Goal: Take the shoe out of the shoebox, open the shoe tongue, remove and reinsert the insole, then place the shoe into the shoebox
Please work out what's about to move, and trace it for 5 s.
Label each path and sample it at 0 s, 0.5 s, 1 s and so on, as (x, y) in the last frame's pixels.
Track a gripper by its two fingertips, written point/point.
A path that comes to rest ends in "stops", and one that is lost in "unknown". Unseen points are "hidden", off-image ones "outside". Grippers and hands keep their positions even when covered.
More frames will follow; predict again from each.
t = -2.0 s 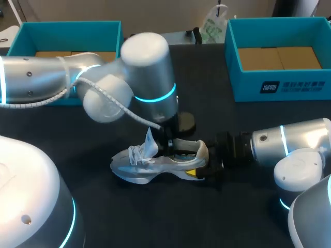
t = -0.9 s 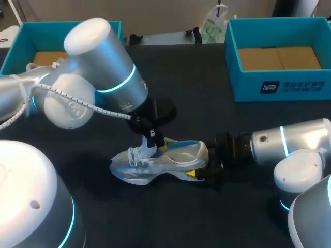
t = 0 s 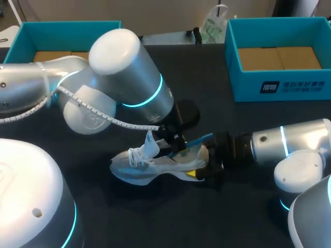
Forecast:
blue and black insole: (173, 152) (174, 152) (174, 152) (174, 152) (174, 152) (174, 152) (174, 152) (174, 152) (175, 152) (177, 150) (179, 148)
robot's left gripper: (182, 144)/(183, 149) (184, 140)/(188, 152) (185, 140)/(187, 148) (190, 145)/(190, 145) (186, 140)/(190, 152) (181, 142)/(186, 155) (181, 145)/(185, 156) (185, 149)/(185, 150) (185, 144)/(189, 153) (185, 146)/(189, 154) (189, 149)/(189, 150)

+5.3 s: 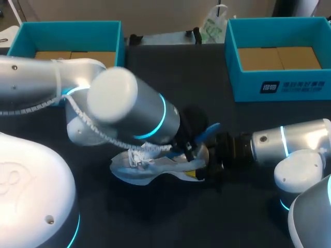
blue and black insole: (180, 147) (199, 136) (203, 121) (204, 105) (197, 83) (185, 71) (167, 66) (150, 62) (144, 62) stops
robot's left gripper: (194, 145)/(195, 146) (212, 132)/(213, 133) (231, 109)/(232, 110) (216, 99)/(217, 100) (212, 66)/(213, 67) (192, 64)/(192, 65) (177, 51)/(177, 52) (151, 52)/(150, 54) (146, 51)/(146, 52) (146, 48)/(146, 49) (147, 48)/(146, 49)
robot's right gripper: (186, 173)/(187, 153) (186, 173)/(187, 153) (186, 173)/(187, 153) (186, 173)/(187, 153) (186, 173)/(187, 153) (186, 173)/(187, 153) (186, 173)/(187, 153) (186, 173)/(187, 153) (186, 173)/(187, 153) (187, 174)/(188, 151) (193, 174)/(195, 151)

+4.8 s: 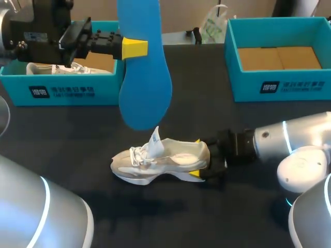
white and beige sneaker: (161, 162) (161, 162) (161, 162) (161, 162) (161, 162) (161, 162) (161, 162) (161, 162) (161, 162) (157, 160) (153, 157)
robot's right gripper: (190, 174)/(191, 150) (196, 170)/(198, 147) (196, 165)/(201, 142) (191, 163)/(199, 140) (187, 163)/(196, 141) (183, 159)/(190, 136) (175, 156)/(181, 133) (172, 162)/(178, 140) (174, 161)/(178, 144) (176, 154)/(176, 151) (171, 151)/(172, 150)

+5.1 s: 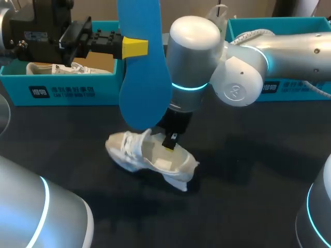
white and beige sneaker: (152, 157) (155, 154) (157, 151) (160, 148) (165, 149) (170, 151) (173, 153) stops
robot's right gripper: (170, 151)/(170, 150) (166, 150)/(167, 149) (167, 149)/(168, 148) (173, 149)/(175, 148) (179, 152)/(180, 152) (183, 157)/(184, 157) (185, 161)/(188, 161) (176, 152)/(199, 153) (181, 145)/(208, 147) (187, 105)/(210, 114) (202, 98)/(220, 111)

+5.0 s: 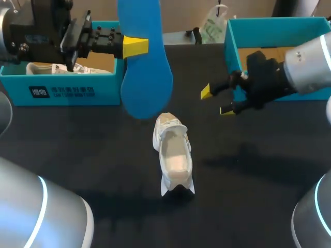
blue and black insole: (144, 55) (144, 51) (145, 56) (150, 62) (159, 60) (163, 67) (166, 74) (168, 79) (172, 83) (176, 88) (176, 90)
robot's left gripper: (147, 45)/(147, 46) (146, 51)/(146, 53) (148, 58)/(147, 60) (153, 65)/(152, 67) (160, 66)/(160, 68) (163, 74)/(162, 75) (165, 86)/(165, 87) (170, 86)/(170, 87) (177, 91)/(177, 92) (179, 96)/(178, 97) (179, 99)/(179, 99)
robot's right gripper: (202, 98)/(220, 111) (211, 85)/(222, 103) (214, 76)/(221, 97) (217, 70)/(223, 93) (218, 58)/(220, 83) (218, 58)/(219, 82) (214, 56)/(216, 81) (206, 59)/(208, 84) (191, 60)/(195, 85) (186, 68)/(189, 92) (183, 76)/(186, 96)

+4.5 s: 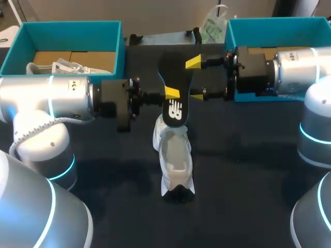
blue and black insole: (176, 88) (176, 90) (176, 92) (176, 92) (175, 91) (175, 91) (175, 91) (175, 91) (175, 95) (175, 100) (174, 104)
robot's left gripper: (179, 96)/(178, 97) (179, 99)/(179, 99) (180, 99)/(180, 100) (180, 99)/(179, 100) (179, 99)/(179, 100) (179, 99)/(179, 99) (179, 99)/(178, 100) (179, 98)/(178, 100) (166, 86)/(160, 105) (153, 78)/(138, 99) (162, 61)/(140, 79)
robot's right gripper: (186, 68)/(189, 92) (183, 76)/(186, 96) (179, 79)/(181, 92) (178, 80)/(179, 89) (177, 80)/(178, 87) (176, 83)/(177, 87) (176, 82)/(176, 87) (176, 84)/(176, 85) (177, 96)/(177, 97) (176, 98)/(176, 99) (173, 105)/(173, 106)

